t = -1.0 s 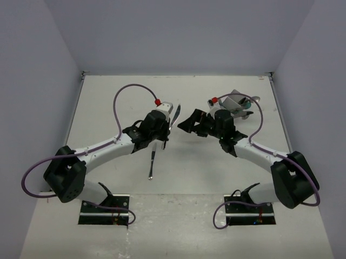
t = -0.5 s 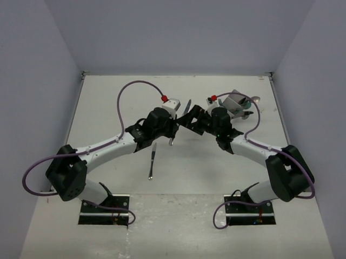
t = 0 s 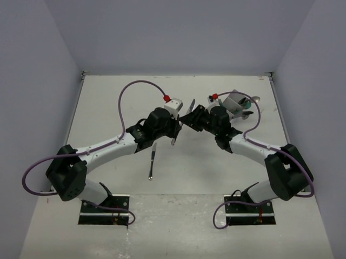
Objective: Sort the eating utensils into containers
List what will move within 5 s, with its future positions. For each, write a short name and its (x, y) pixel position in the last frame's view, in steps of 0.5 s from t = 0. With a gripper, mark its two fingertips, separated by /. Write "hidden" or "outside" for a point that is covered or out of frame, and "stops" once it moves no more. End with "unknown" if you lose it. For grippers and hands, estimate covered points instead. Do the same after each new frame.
silver table knife: (183, 122) (193, 116) (232, 100) hidden (233, 122) stops
silver table knife: (152, 161) (152, 161) (152, 161) (152, 161) (152, 161) (152, 161) (153, 160) (153, 160) (154, 158) (167, 144) (180, 131)
robot's left gripper: (180, 127)/(181, 127) (174, 121)/(190, 128) (151, 124)/(169, 128) (140, 140)/(159, 141) (135, 152)/(153, 153) (136, 157)/(154, 158) (139, 160)/(153, 162) (147, 167)/(151, 168) (151, 165)/(151, 165) (171, 140)/(171, 140) (181, 133)/(181, 133)
robot's right gripper: (179, 119)/(182, 120) (186, 116)/(186, 117) (234, 98)/(234, 99) (239, 103)/(240, 104) (234, 107)/(238, 110) (242, 108)/(255, 121) (246, 114)/(260, 127) (246, 116)/(260, 130) (230, 117)/(246, 126) (191, 131)/(203, 130) (181, 128)/(189, 126)

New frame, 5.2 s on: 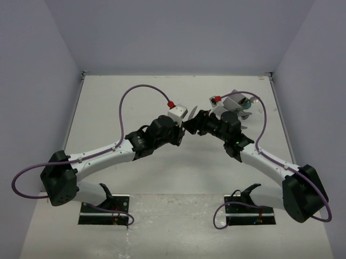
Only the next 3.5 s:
silver table knife: (187, 125) (188, 125) hidden hidden hidden (231, 122) stops
robot's left gripper: (184, 133)/(184, 133) (186, 131)/(188, 132) (171, 123)/(188, 131) (156, 131)/(174, 137) (152, 131)/(171, 136) (149, 131)/(168, 136) (130, 123)/(149, 122) (120, 121)/(139, 117)
robot's right gripper: (182, 124)/(188, 123) (186, 121)/(186, 121) (225, 102)/(225, 102) (242, 105)/(243, 105) (238, 102)/(240, 103) (237, 99)/(252, 110) (253, 104)/(269, 116) (263, 117)/(278, 131)

